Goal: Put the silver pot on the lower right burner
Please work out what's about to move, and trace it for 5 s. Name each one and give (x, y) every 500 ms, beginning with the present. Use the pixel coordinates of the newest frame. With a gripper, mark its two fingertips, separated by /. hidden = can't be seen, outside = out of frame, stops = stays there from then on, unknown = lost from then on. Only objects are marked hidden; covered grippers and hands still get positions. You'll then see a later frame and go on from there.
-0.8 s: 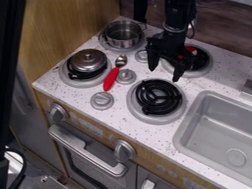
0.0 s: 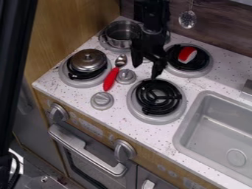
silver pot: (122, 34) (122, 34) (122, 34) (122, 34) (122, 34) (120, 39) (132, 44) (145, 61) (156, 81) (160, 92) (158, 99)
black robot gripper: (136, 67)/(154, 79) (128, 55)/(147, 64) (121, 42)/(141, 49) (119, 38)/(138, 45) (123, 39)/(136, 51) (131, 45)/(134, 49) (144, 48)/(147, 52) (159, 66)/(162, 71) (172, 87)/(175, 92) (177, 98)/(182, 103) (175, 107)/(182, 112)

